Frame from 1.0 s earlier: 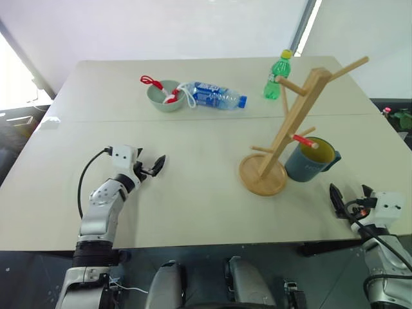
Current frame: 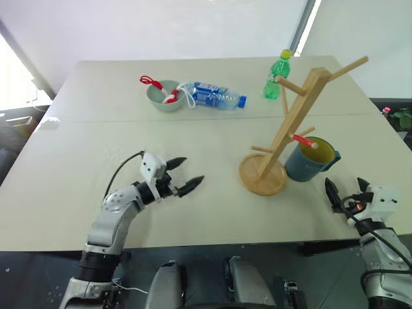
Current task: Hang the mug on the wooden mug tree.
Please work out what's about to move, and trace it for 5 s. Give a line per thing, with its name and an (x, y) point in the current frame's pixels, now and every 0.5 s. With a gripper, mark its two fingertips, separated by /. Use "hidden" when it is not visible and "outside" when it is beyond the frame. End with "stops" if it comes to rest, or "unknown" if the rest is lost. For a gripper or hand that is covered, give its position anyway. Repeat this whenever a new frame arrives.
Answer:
blue mug with yellow interior: (311, 159) (311, 158) (310, 158) (310, 158) (310, 161) (304, 173) (298, 185) (302, 187) (298, 164) (284, 155) (283, 156)
left gripper: (187, 158)/(205, 176) (214, 184)/(223, 214) (220, 184)/(229, 216) (220, 183)/(229, 215) (220, 181)/(229, 213) (221, 180)/(228, 212) (221, 179)/(227, 211) (221, 178)/(227, 210) (221, 176)/(227, 208) (223, 151)/(232, 183) (224, 147)/(233, 180)
right gripper: (326, 178)/(357, 178) (326, 164)/(357, 161) (326, 164)/(357, 160) (324, 163)/(343, 157) (325, 162)/(331, 159) (322, 167)/(328, 163) (319, 171)/(324, 167) (324, 172)/(330, 165) (323, 147)/(328, 140) (308, 139)/(312, 133) (306, 143)/(311, 136)

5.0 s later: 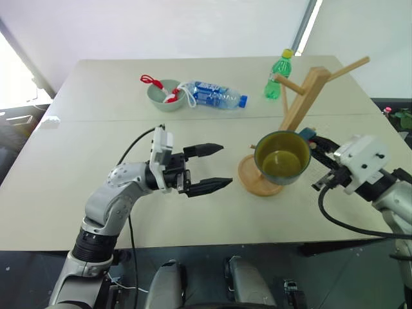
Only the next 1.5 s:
blue mug with yellow interior: (283, 156) (306, 164) (295, 169) (297, 171)
wooden mug tree: (287, 130) (295, 135) stops
left gripper: (224, 147)/(233, 180) (223, 148)/(232, 180) (214, 149)/(224, 177) (191, 143)/(207, 162)
right gripper: (306, 143)/(311, 136) (320, 139)/(327, 127) (330, 151)/(336, 138) (354, 161)/(363, 157)

